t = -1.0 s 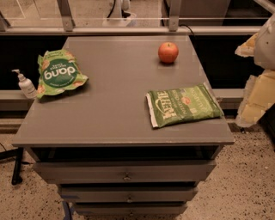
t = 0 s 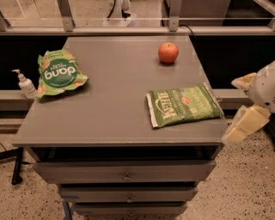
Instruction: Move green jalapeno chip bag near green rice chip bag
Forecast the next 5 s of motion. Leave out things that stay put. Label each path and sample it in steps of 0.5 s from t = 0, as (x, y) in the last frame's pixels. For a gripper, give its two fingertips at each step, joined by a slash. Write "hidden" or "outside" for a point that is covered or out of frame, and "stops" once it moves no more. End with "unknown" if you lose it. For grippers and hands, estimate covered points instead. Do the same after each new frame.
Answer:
green Kettle jalapeno chip bag: (184, 106) (184, 106) (184, 106) (182, 104) (179, 101) (175, 100) (165, 97) (153, 92) (142, 89) (131, 87) (119, 87)
robot gripper with yellow fingers: (224, 141)/(232, 83) (212, 132)/(228, 83) (201, 123)/(224, 84) (197, 112)/(214, 87) (198, 101)/(206, 90) (198, 94)/(200, 90) (186, 85)/(188, 82) (171, 77)/(173, 74) (157, 70)/(159, 68) (145, 71)/(148, 68) (133, 71)/(136, 69)

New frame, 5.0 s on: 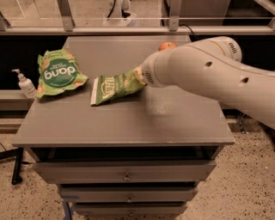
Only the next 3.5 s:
green Kettle jalapeno chip bag: (119, 87) (105, 86) (95, 85) (93, 85) (95, 86) (97, 87) stops
robot gripper with yellow fingers: (133, 71)/(136, 69) (119, 72)/(122, 69) (107, 73)/(110, 70) (102, 76)/(109, 71) (95, 82)/(116, 70) (85, 90)/(123, 71) (88, 93)/(127, 73) (102, 97)/(141, 75)

